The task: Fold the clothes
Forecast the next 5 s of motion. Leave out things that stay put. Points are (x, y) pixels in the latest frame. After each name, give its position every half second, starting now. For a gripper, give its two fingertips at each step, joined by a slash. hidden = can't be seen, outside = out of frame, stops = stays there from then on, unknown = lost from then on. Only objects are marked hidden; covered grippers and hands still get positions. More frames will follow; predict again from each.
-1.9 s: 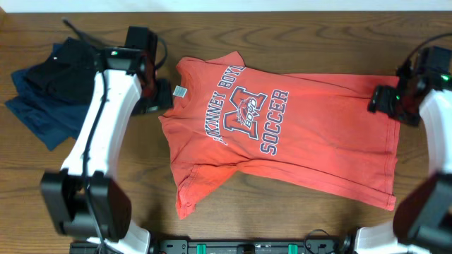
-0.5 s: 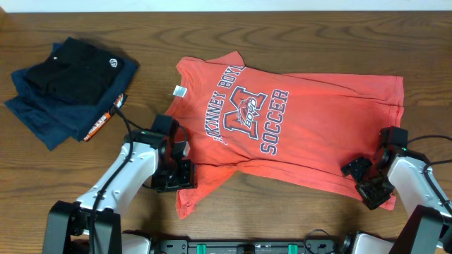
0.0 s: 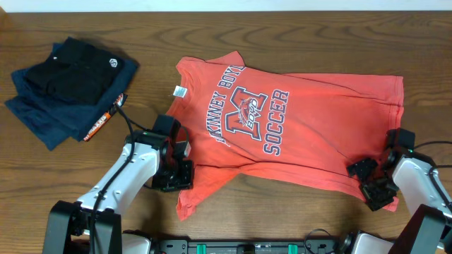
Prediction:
robot's left gripper: (184, 189)/(192, 188) (166, 172)/(189, 168) (173, 177)/(188, 174) (184, 178)/(184, 178) (183, 181)/(184, 181) (183, 181)/(184, 181) (183, 182)/(184, 182) (183, 182)/(184, 182) (183, 182)/(184, 182) (183, 182)/(184, 182) (182, 170)/(182, 170)
robot's right gripper: (352, 177)/(367, 203) (354, 178)/(369, 203) (354, 178)/(369, 203) (356, 181)/(371, 207) (373, 189)/(388, 216) (390, 188)/(398, 214) (394, 192)/(400, 216) (394, 193)/(400, 212) (392, 200)/(396, 212) (393, 204)/(394, 208) (405, 190)/(405, 190)

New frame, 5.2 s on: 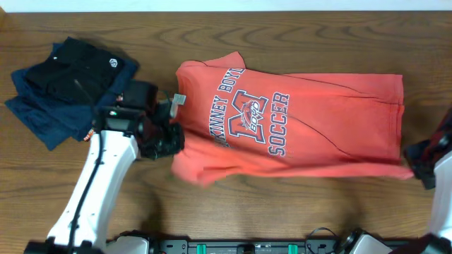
red soccer t-shirt: (282, 123) (282, 119) (294, 113) (291, 104) (298, 43) (292, 52) (286, 87) (286, 115) (288, 120) (292, 115) (292, 114)
robot's left gripper: (183, 144)/(184, 144) (182, 128)/(183, 128) (136, 67)/(137, 67) (159, 34)/(160, 34) outside outside (156, 105)/(156, 105) (162, 162)/(162, 161) (164, 131)/(164, 130) (179, 114)/(179, 114) (178, 114)/(179, 114)
robot's right gripper: (422, 168)/(422, 168) (440, 154)/(440, 154) outside outside outside outside (449, 133)/(449, 133) (441, 189)/(441, 189) (430, 164)/(430, 164) (428, 148)/(428, 148) (417, 138)/(417, 138)

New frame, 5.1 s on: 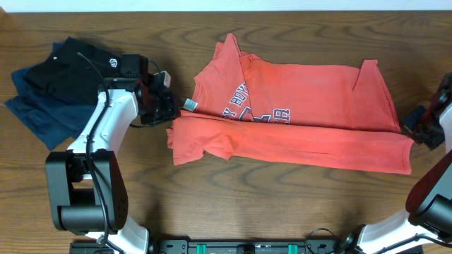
robot's left gripper: (176, 114)/(180, 113) (172, 115)/(184, 112) (196, 135)/(212, 135) (212, 140)/(230, 146) (218, 147)/(236, 155) (225, 151)/(233, 156) (224, 155)/(231, 160) (230, 160)/(231, 160) (236, 104)/(237, 104) (236, 107)/(249, 114) (176, 112)/(193, 113)
robot's right gripper: (413, 136)/(413, 136) (402, 134)/(411, 141) (388, 151)/(397, 159) stops

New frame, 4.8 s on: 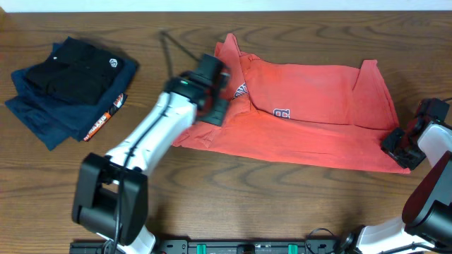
red soccer t-shirt: (292, 113) (292, 113) (288, 122) (289, 142) stops
robot's left gripper: (197, 108)/(217, 114) (179, 138)/(191, 138) (174, 168)/(184, 166) (169, 190)/(180, 187) (177, 105)/(200, 101) (201, 97)/(222, 94) (190, 125)/(207, 123) (187, 127)/(204, 125) (187, 127)/(206, 124) (191, 128)/(209, 124) (193, 129)/(211, 125)
robot's right gripper: (387, 152)/(396, 160) (384, 152)/(394, 159) (384, 161)/(395, 168) (396, 179)/(403, 185) (390, 132)/(417, 156) (381, 120)/(404, 139) (383, 125)/(408, 144) (377, 126)/(391, 134) (373, 137)/(384, 143) stops

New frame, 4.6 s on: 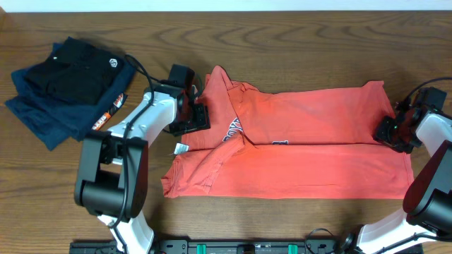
robot's left gripper: (191, 130)/(209, 126) (193, 128)/(210, 124) (196, 122)/(207, 119) (197, 122)/(197, 121) (179, 123)/(180, 122) (170, 126)/(172, 125) (156, 112)/(170, 107) (166, 95)/(182, 92) (166, 94)/(183, 91) (174, 97)/(191, 94) (174, 96)/(191, 94)
robot's right gripper: (375, 136)/(384, 142) (375, 136)/(384, 142) (375, 136)/(384, 142) (375, 136)/(384, 142) (375, 137)/(385, 142) (375, 137)/(385, 142) (373, 135)/(385, 142) (396, 96)/(413, 105) (384, 75)/(408, 84) (376, 76)/(396, 86) (378, 85)/(378, 85)

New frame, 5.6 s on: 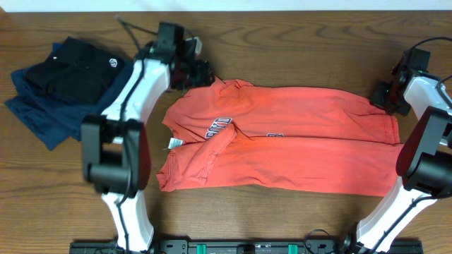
red soccer t-shirt: (282, 139) (282, 139) (282, 139) (281, 139) (281, 141) (282, 148) (282, 156) (282, 160) stops
robot's left gripper: (199, 79)/(216, 77) (214, 69)/(233, 72) (210, 80)/(218, 82) (208, 82)/(209, 82) (194, 76)/(195, 76) (180, 106)/(181, 105) (178, 116)/(179, 115) (180, 142)/(181, 142) (185, 164)/(186, 164) (183, 164)/(188, 164) (193, 133)/(207, 133)
robot's right gripper: (382, 106)/(382, 106) (382, 107)/(382, 107) (382, 107)/(382, 107) (382, 108)/(382, 108) (407, 102)/(407, 102) (412, 122)/(412, 122) (415, 132)/(415, 132) (422, 143)/(422, 144) (425, 147)/(427, 148) (421, 151)/(431, 155) (387, 156)/(396, 160)

